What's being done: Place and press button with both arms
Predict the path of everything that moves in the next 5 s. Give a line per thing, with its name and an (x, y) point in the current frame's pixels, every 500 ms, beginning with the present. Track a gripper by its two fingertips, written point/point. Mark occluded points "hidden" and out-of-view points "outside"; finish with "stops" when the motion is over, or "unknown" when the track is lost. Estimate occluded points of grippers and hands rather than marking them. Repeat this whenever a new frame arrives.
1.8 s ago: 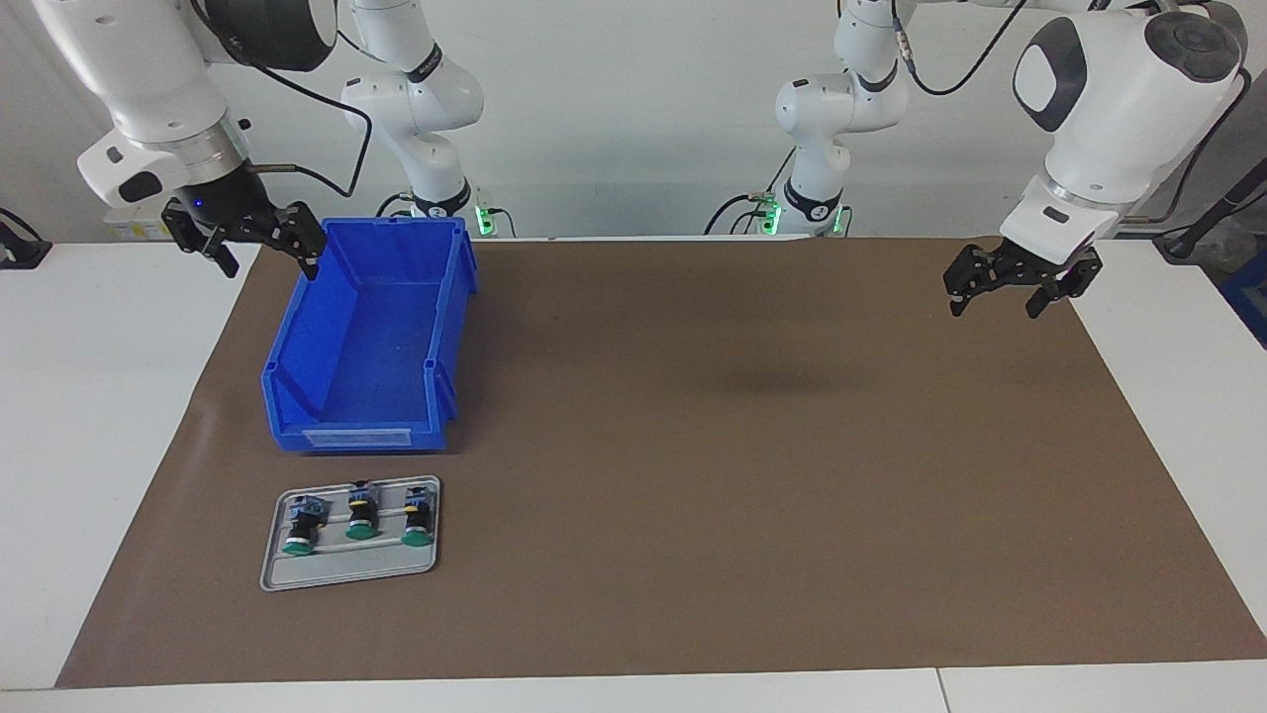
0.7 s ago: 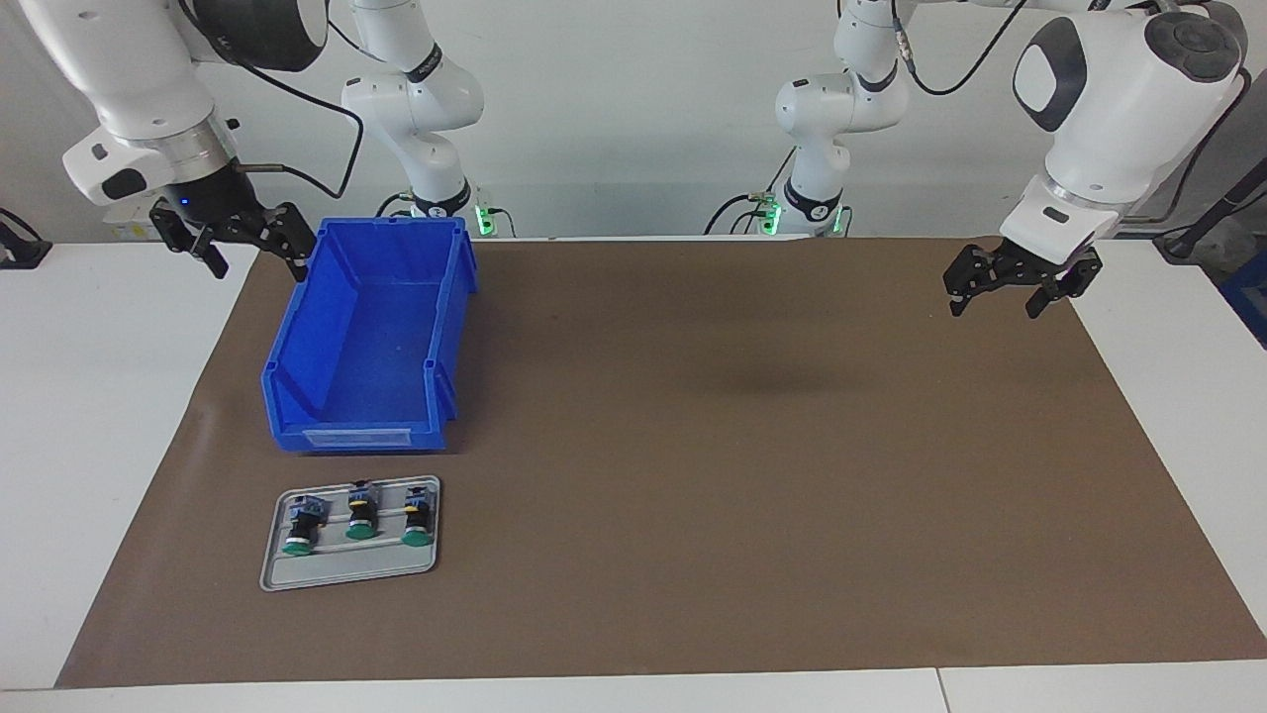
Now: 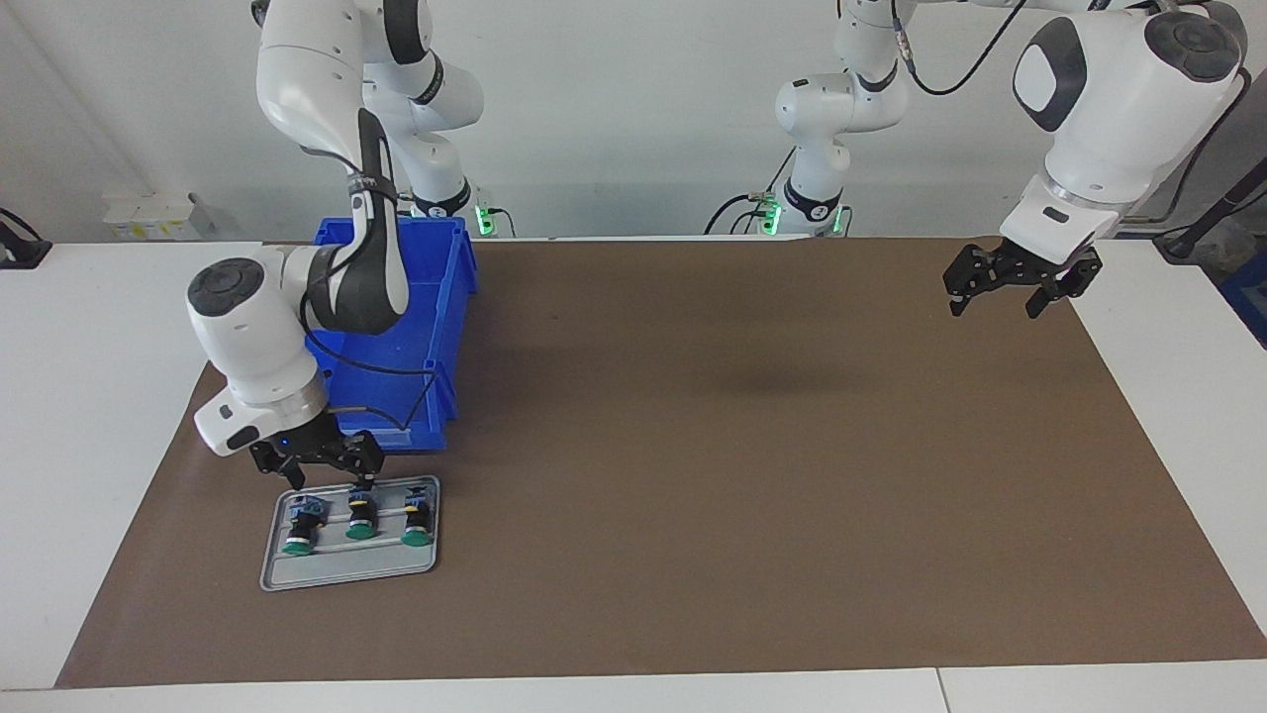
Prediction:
green-capped push button: (362, 511) (362, 511) (354, 514) (338, 505) (464, 457) (577, 430) (678, 410) (719, 392) stops
robot's left gripper: (961, 310)/(1032, 310) (961, 310)/(1032, 310) (961, 310)/(1032, 310) (961, 310)/(1032, 310) (961, 310)/(1032, 310) (961, 310)/(1032, 310) (961, 310)/(1032, 310) (961, 310)/(1032, 310) (961, 310)/(1032, 310) (954, 310)/(1025, 311) (888, 325)/(958, 346)
robot's right gripper: (305, 491)/(369, 491) (327, 509)/(385, 506) (347, 515)/(368, 514) (325, 506)/(346, 510) (440, 453)/(450, 468) (654, 381)/(657, 397) (704, 401)/(708, 416) (714, 392)/(717, 406) (711, 393)/(715, 408) (687, 366)/(704, 404) (533, 380)/(568, 415)

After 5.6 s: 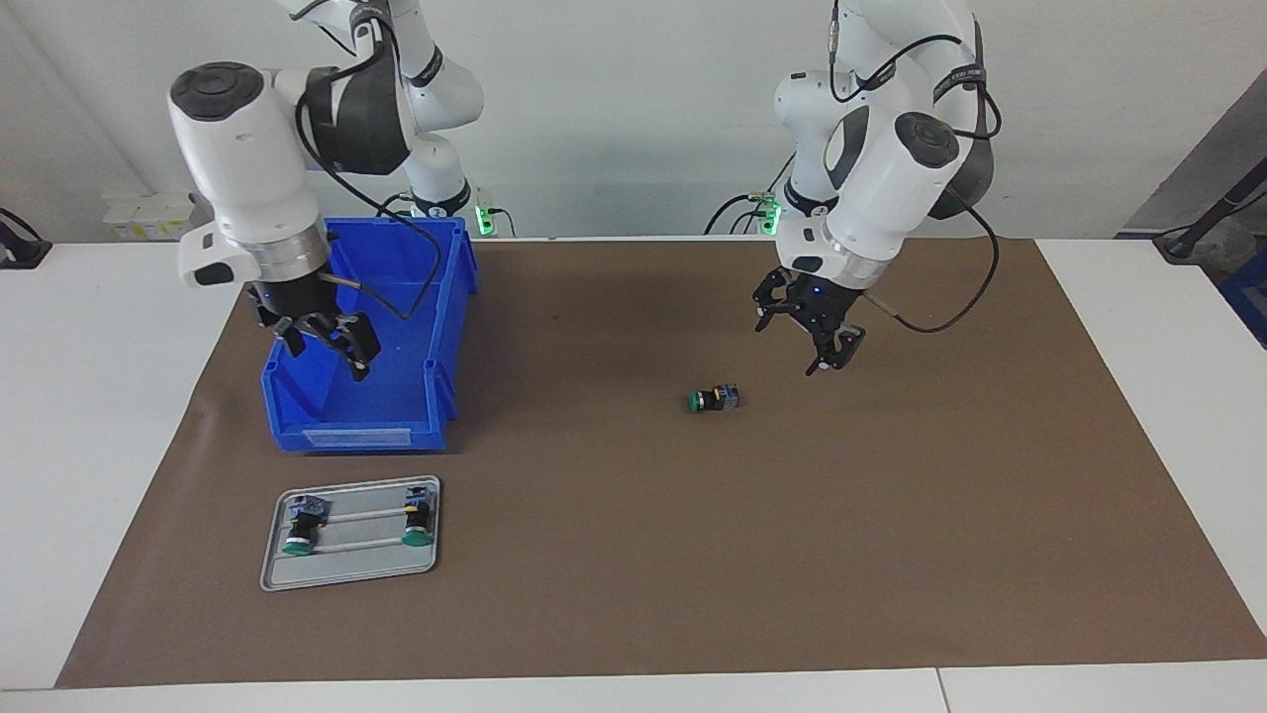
robot's left gripper: (768, 331)/(816, 369) (735, 343)/(770, 385) (714, 369)/(744, 409) (694, 372)/(721, 413) (688, 372)/(712, 413) (689, 373)/(713, 414) (691, 381)/(709, 412) (695, 389)/(708, 410) (703, 398)/(713, 413) (708, 400)/(718, 415) (743, 407)/(755, 422)
robot's right gripper: (321, 359)/(379, 383) (212, 306)/(278, 321) (179, 252)/(252, 264) (206, 262)/(278, 271) (247, 267)/(321, 272) (259, 273)/(332, 279) stops

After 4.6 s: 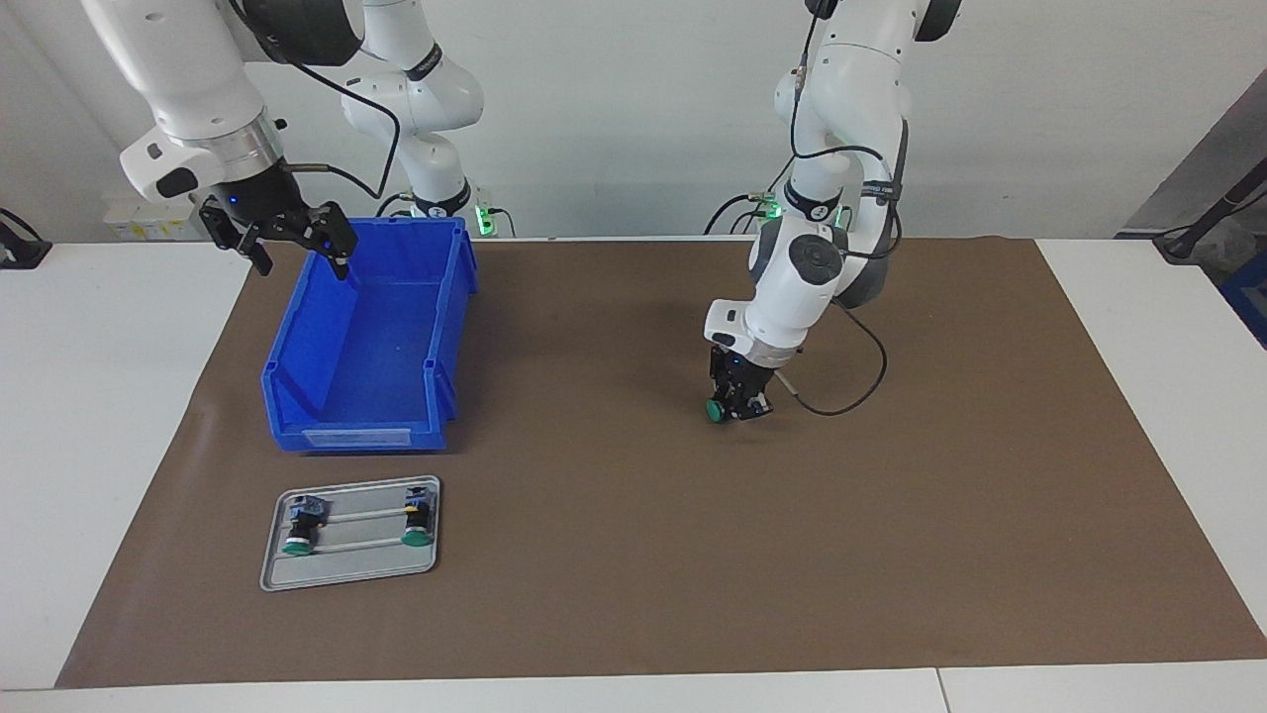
green-capped push button: (731, 406) (738, 408) (836, 398) (856, 379) (849, 367) (827, 369) (806, 370) (791, 384) (778, 398) (766, 397) (751, 380)
robot's left gripper: (716, 403)/(726, 418) (758, 407)/(770, 423) (817, 397)/(828, 416) (867, 372)/(876, 391) (835, 356)/(842, 375) (808, 364)/(816, 383) (788, 366)/(797, 384) (772, 396)/(783, 412) (765, 403)/(777, 419) (754, 392)/(764, 408) (741, 373)/(751, 390)

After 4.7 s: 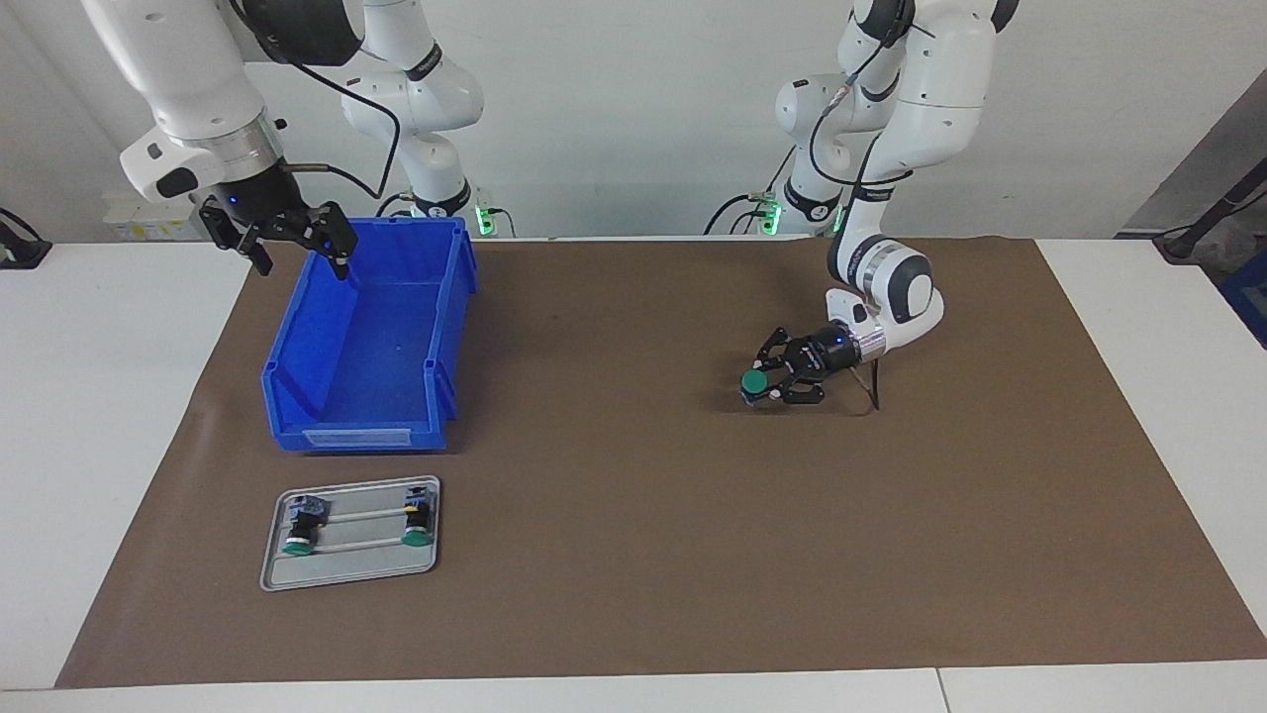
green-capped push button: (756, 388) (747, 375) (745, 373) stops
robot's left gripper: (748, 384)/(758, 400) (739, 368)/(748, 385) (738, 367)/(747, 383) (734, 365)/(743, 381) (729, 362)/(737, 378) (731, 361)/(739, 376) (731, 361)/(739, 376) (733, 360)/(743, 379) (733, 357)/(746, 383) (754, 361)/(767, 388) (800, 361)/(810, 390)

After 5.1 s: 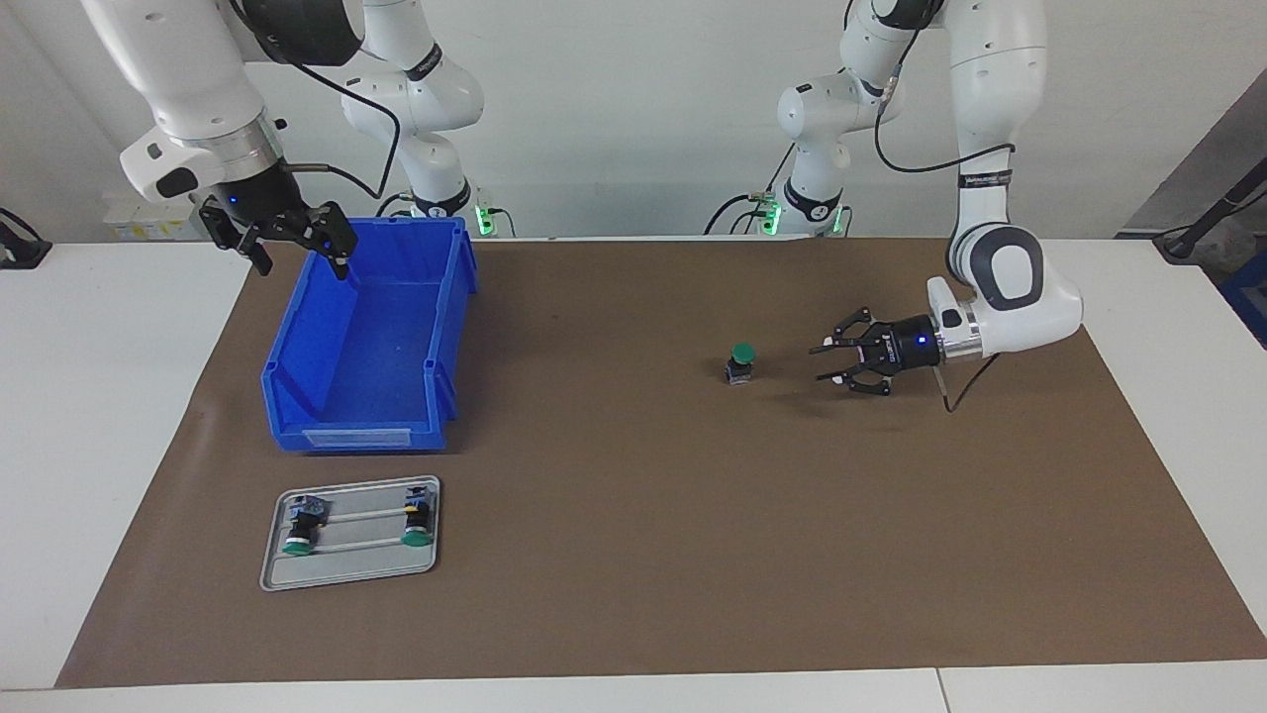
robot's left gripper: (811, 354)/(818, 381) (803, 323)/(816, 345) (762, 342)/(763, 342) (751, 357)/(752, 357) (751, 352)/(752, 352) (744, 349)/(745, 349) (744, 351)/(744, 351) (743, 351)/(743, 351) (744, 352)/(745, 353) (809, 354)/(809, 354) (905, 359)/(946, 367)
robot's right gripper: (269, 269)/(340, 274) (269, 269)/(340, 274) (269, 269)/(340, 274) (269, 269)/(340, 274) (269, 269)/(340, 274) (269, 269)/(340, 274) (269, 269)/(340, 274) (261, 272)/(332, 277) (254, 270)/(324, 276) (313, 277)/(383, 280) (486, 296)/(551, 301)

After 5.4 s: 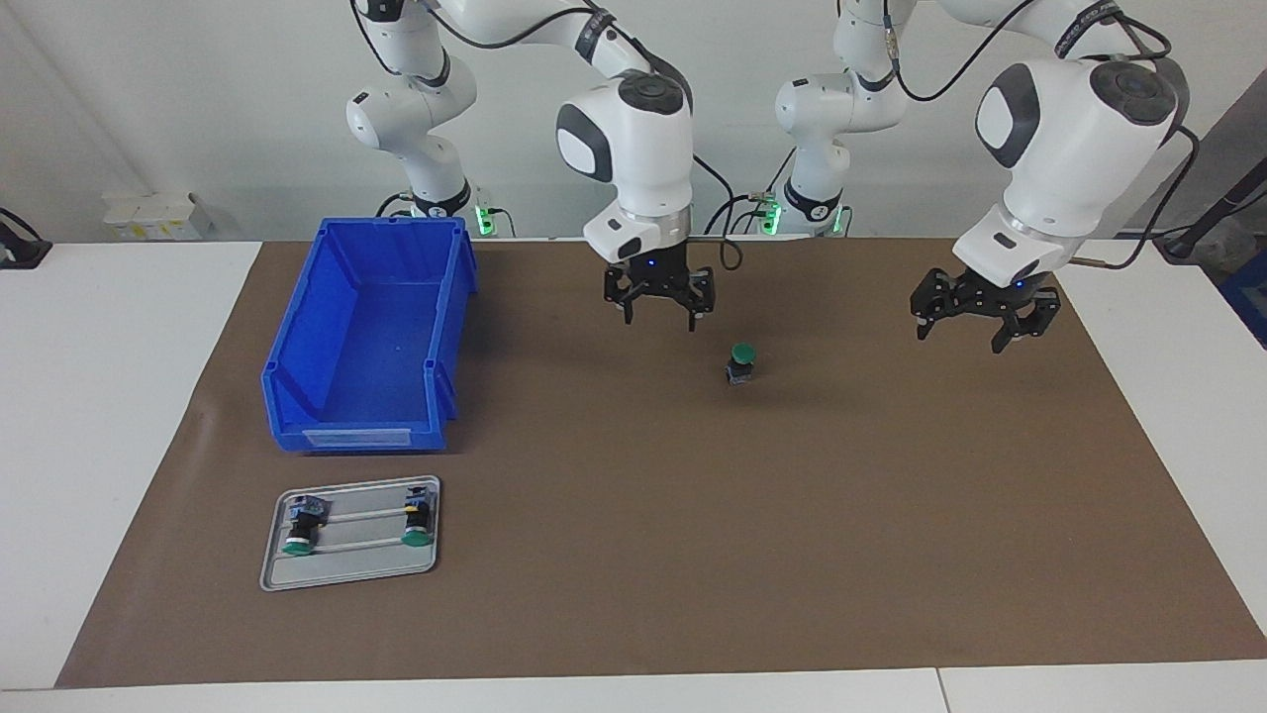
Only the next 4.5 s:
green-capped push button: (740, 364) (740, 364) (740, 364) (741, 364) (740, 366) (696, 370) (519, 367) (354, 370) (374, 369) (380, 372)
robot's left gripper: (931, 324)/(1003, 337) (907, 328)/(979, 336) (909, 333)/(980, 338) (915, 334)/(984, 338) (918, 330)/(986, 332) (915, 339)/(981, 339) (912, 341)/(978, 341) (909, 341)/(974, 341) (912, 341)/(977, 341) (927, 341)/(993, 339)
robot's right gripper: (645, 327)/(702, 334) (710, 348)/(764, 353) (721, 359)/(774, 362) (722, 362)/(761, 365) (730, 366)/(751, 368) (711, 371)/(734, 373) (519, 366)/(545, 370) (334, 367)/(359, 368) (364, 370)/(386, 370) (370, 371)/(394, 371)

